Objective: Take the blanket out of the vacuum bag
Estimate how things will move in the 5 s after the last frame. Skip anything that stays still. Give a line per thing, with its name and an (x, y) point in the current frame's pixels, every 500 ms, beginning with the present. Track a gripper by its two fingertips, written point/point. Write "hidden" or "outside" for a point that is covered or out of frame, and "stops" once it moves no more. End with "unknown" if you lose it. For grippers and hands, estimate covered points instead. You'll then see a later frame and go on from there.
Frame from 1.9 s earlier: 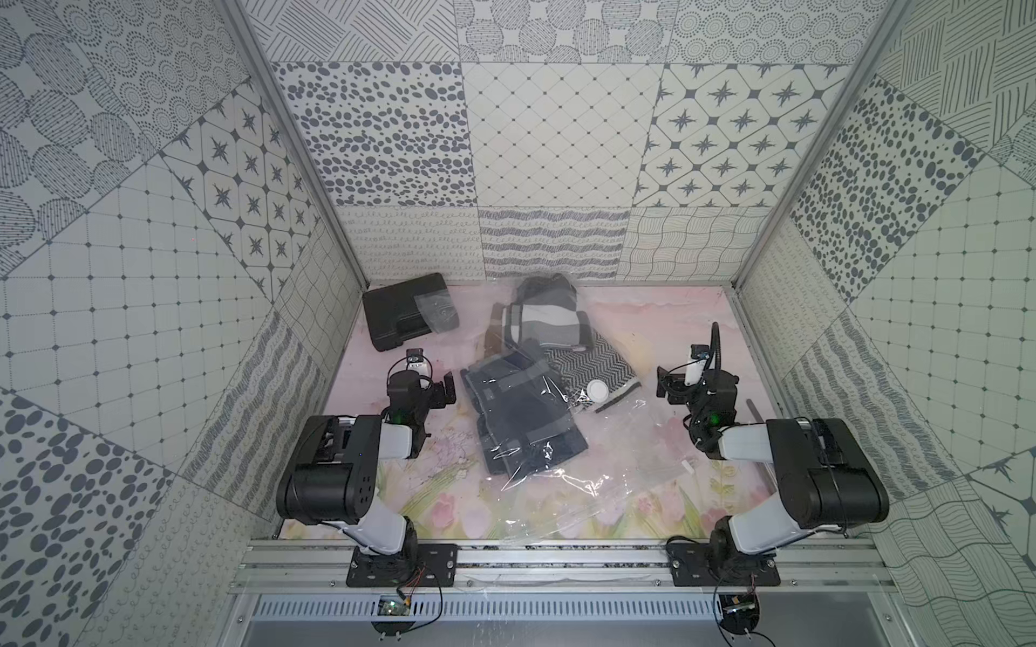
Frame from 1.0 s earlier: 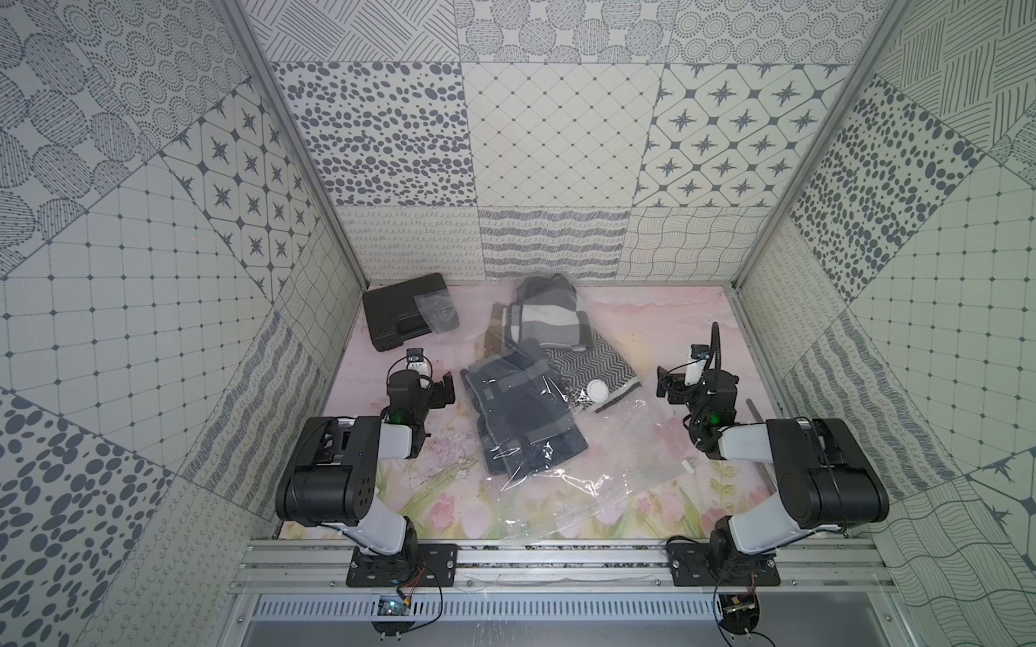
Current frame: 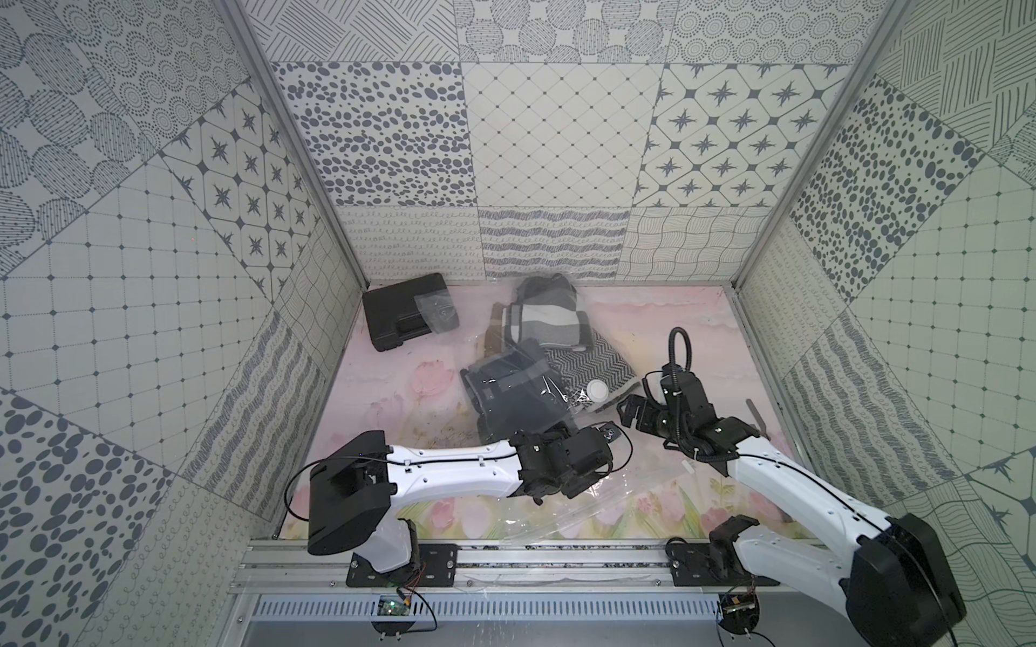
clear vacuum bag: (550, 412) (550, 411) (549, 407) (547, 395) (546, 370) (547, 369) stops
navy plaid blanket: (523, 411) (523, 410) (523, 406) (525, 401) (536, 391) stops
black-and-white houndstooth blanket: (588, 367) (588, 367) (587, 365) (581, 358) (571, 340) (570, 343) (572, 342) (577, 341) (582, 343) stops
robot's left gripper: (565, 434)/(586, 469) (534, 411)/(562, 443) (527, 409)/(559, 439) (540, 405)/(570, 437) (572, 396)/(594, 435) (618, 392)/(626, 436) (623, 400)/(626, 441) (623, 397)/(623, 398) (611, 406)/(611, 407) (601, 412)/(601, 413) (579, 407)/(580, 407)
robot's right gripper: (620, 406)/(654, 417) (598, 438)/(633, 443) (599, 436)/(600, 437) (602, 398)/(602, 398) (604, 356)/(604, 356) (605, 355)/(606, 355) (603, 340)/(603, 340) (619, 344)/(619, 344) (620, 332)/(652, 336) (623, 368)/(640, 378) (622, 384)/(644, 394)

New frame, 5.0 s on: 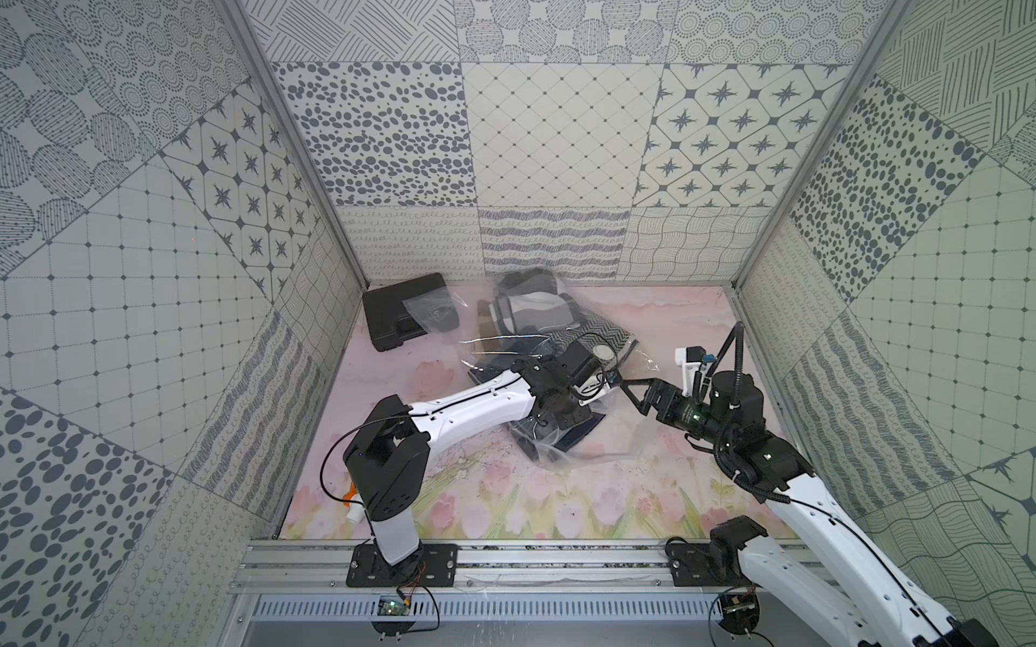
clear vacuum bag: (547, 361) (539, 353) (535, 349) (531, 346) (532, 348) (534, 351) (534, 355) stops
navy plaid blanket: (541, 396) (544, 395) (545, 393) (545, 391) (544, 391) (552, 393) (585, 398) (633, 357) (657, 303) (662, 269) (664, 296)
robot's left gripper: (579, 407)/(580, 407) (581, 374)/(582, 375) (570, 370)/(571, 371) (567, 377)/(567, 377) (568, 381)/(568, 382) (567, 377)/(567, 377) (557, 378)/(557, 378) (552, 383)/(552, 383) (541, 393)/(541, 393) stops
robot's right gripper: (622, 384)/(644, 394) (615, 403)/(638, 415) (593, 409)/(614, 419) (571, 397)/(592, 403) (551, 412)/(561, 415) (560, 405)/(562, 405) (590, 390)/(592, 391) (645, 329)/(647, 330) (672, 268)/(675, 270) (681, 224)/(683, 226) (675, 267)/(677, 269)

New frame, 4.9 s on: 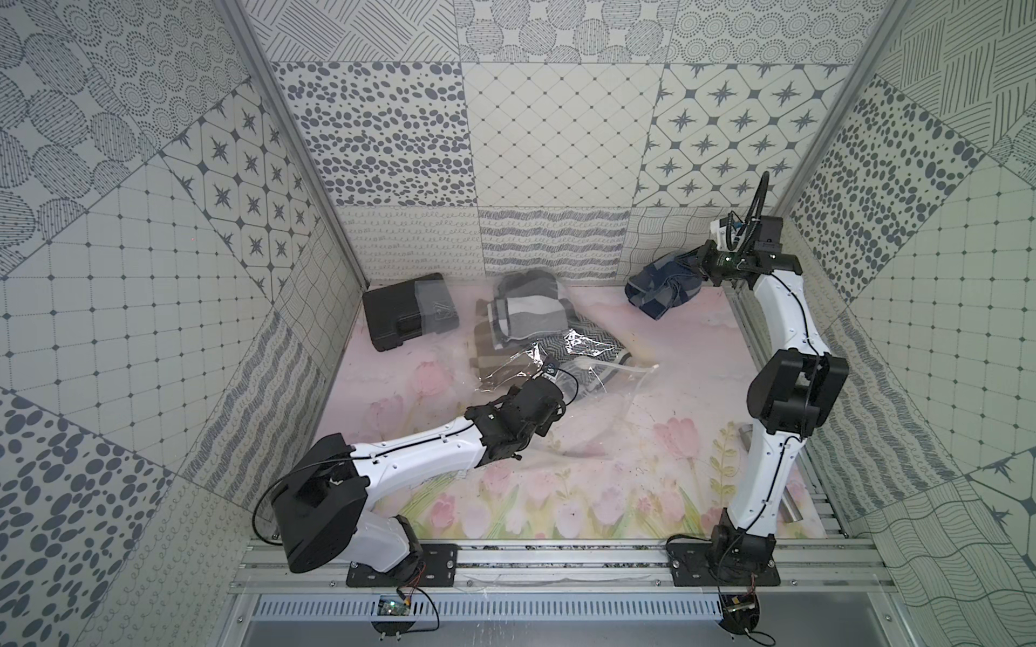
navy plaid blanket: (665, 285) (659, 343) (656, 329) (656, 297) (671, 336) (676, 349) stops
robot's left gripper: (539, 394)/(539, 394) (546, 393)/(547, 393) (548, 392)/(548, 392) (548, 394)/(548, 394) (548, 393)/(548, 394) (549, 387)/(549, 387) (529, 378)/(529, 378) (516, 374)/(516, 375) (522, 392)/(523, 392) (530, 383)/(531, 383) (531, 366)/(532, 367)
robot's right gripper: (675, 259)/(676, 260) (684, 335)/(685, 337) (674, 316)/(676, 317) (669, 265)/(670, 266) (701, 353)/(703, 355) (712, 367)/(746, 388) (674, 351)/(702, 370) (692, 356)/(717, 379) (622, 351)/(650, 356) (575, 426)/(598, 423) (546, 421)/(576, 409)

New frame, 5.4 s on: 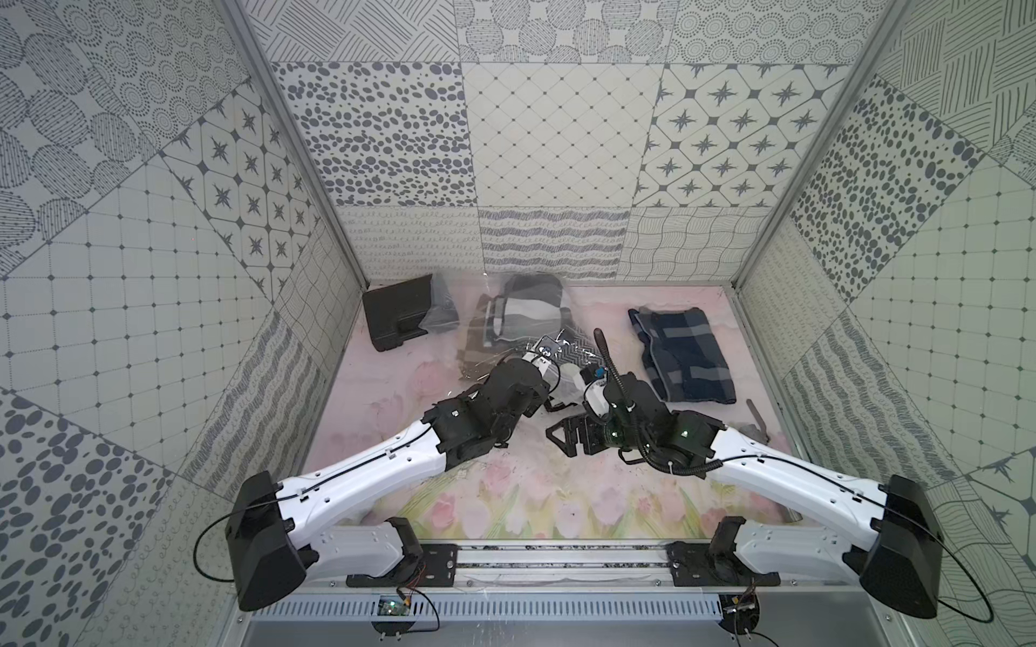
black-and-white houndstooth blanket: (563, 361) (565, 361) (565, 361) (565, 361) (567, 360) (565, 361) (562, 374) (558, 386) (555, 387) (555, 386) (563, 390)
robot's right gripper: (547, 434)/(578, 424) (549, 446)/(582, 430) (537, 437)/(569, 414) (537, 423)/(567, 398) (541, 400)/(567, 379) (556, 389)/(559, 387) (541, 392)/(547, 390) (536, 417)/(563, 405) (535, 419)/(565, 401) (546, 405)/(554, 400) (560, 383)/(562, 382)

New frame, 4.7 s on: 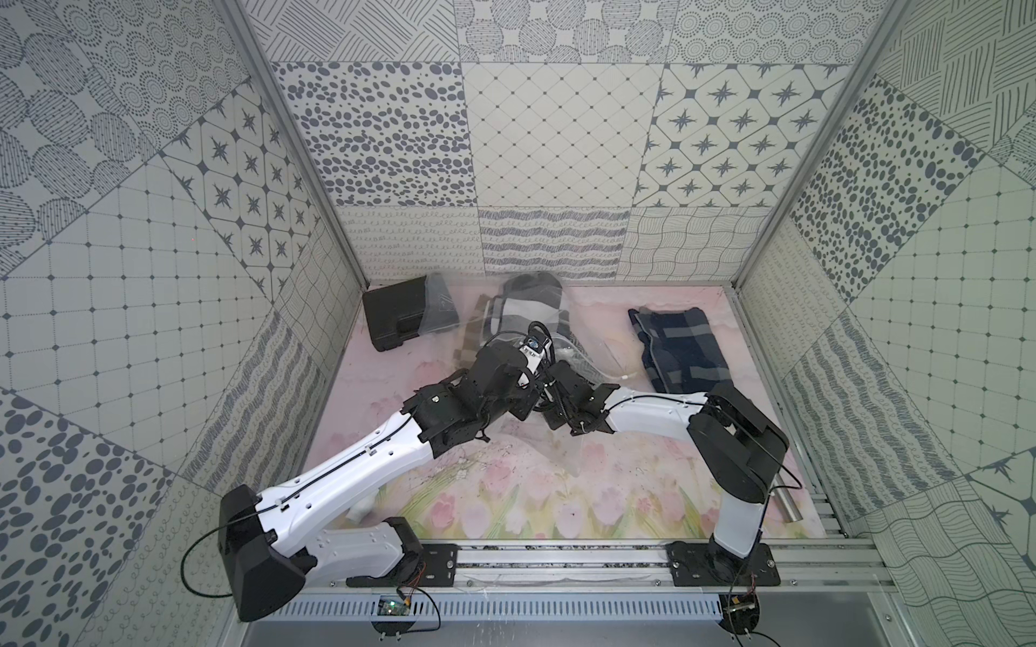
black-and-white houndstooth blanket: (555, 385) (568, 393) (595, 358) (621, 323) (647, 288) (653, 294) (679, 326) (690, 342) stops
robot's left gripper: (532, 374)/(533, 374) (535, 374)/(536, 375) (537, 379)/(538, 380) (535, 380)/(535, 380) (534, 377)/(535, 377) (542, 370)/(542, 370) (551, 371)/(551, 371) (555, 371)/(556, 372) (562, 379)/(563, 379) (562, 416)/(563, 417) (555, 414)/(555, 415)
robot's right gripper: (551, 402)/(552, 401) (568, 388)/(570, 388) (578, 379)/(579, 380) (657, 287)/(659, 287) (647, 275)/(649, 276) (646, 267)/(647, 268) (696, 331)/(697, 333) (703, 353)/(722, 373) (700, 332)/(735, 340) (630, 382)/(659, 372) (601, 416)/(629, 391)

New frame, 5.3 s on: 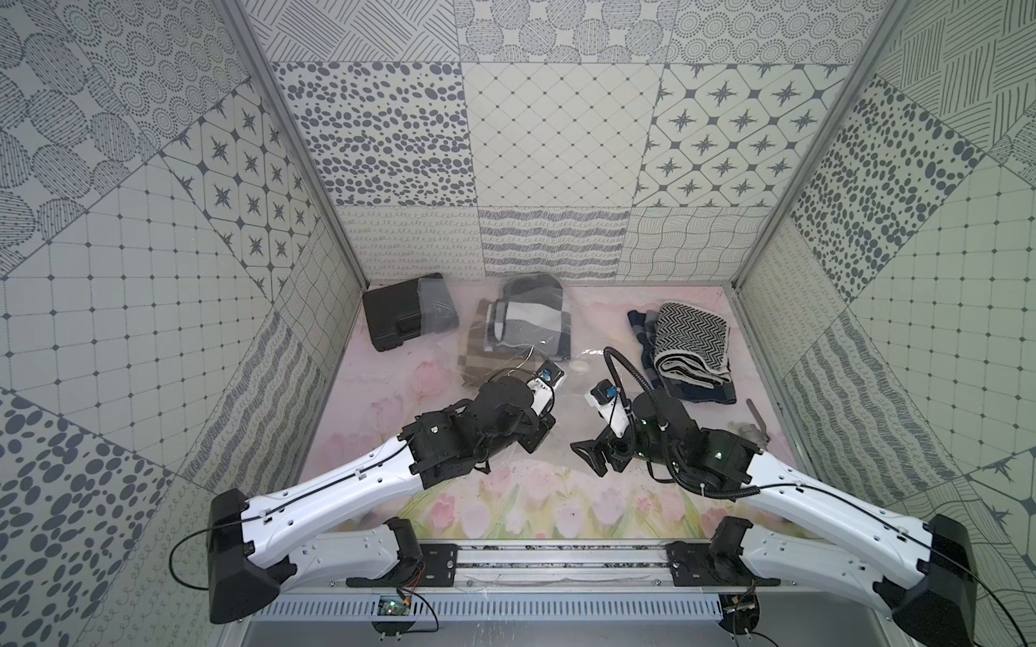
clear vacuum bag: (534, 364) (531, 357) (521, 346) (515, 340) (515, 336) (513, 335) (513, 335) (513, 337) (519, 347) (529, 362) (539, 372)
grey and white striped blanket: (528, 317) (528, 315) (528, 314) (528, 312) (528, 312) (528, 311) (528, 311) (528, 313) (533, 333) (541, 367) (547, 396)
brown blanket: (497, 345) (495, 343) (495, 341) (495, 340) (497, 338) (498, 338) (499, 338) (501, 340) (516, 352) (539, 367) (559, 372)
robot's left gripper: (549, 401)/(550, 401) (536, 386)/(537, 387) (529, 374)/(529, 375) (525, 354)/(526, 354) (526, 343)/(526, 343) (521, 344)/(521, 344) (513, 347)/(513, 347) (507, 349)/(508, 349) (510, 348)/(511, 348) (516, 355)/(517, 355) (530, 367)/(531, 367)
robot's right gripper: (573, 445)/(600, 415) (548, 429)/(574, 405) (526, 372)/(551, 352) (513, 352)/(536, 331) (532, 361)/(554, 342) (524, 350)/(542, 334) (529, 353)/(540, 341) (534, 347)/(535, 346) (554, 342)/(556, 341) (539, 363)/(541, 363) (557, 386)/(559, 387)

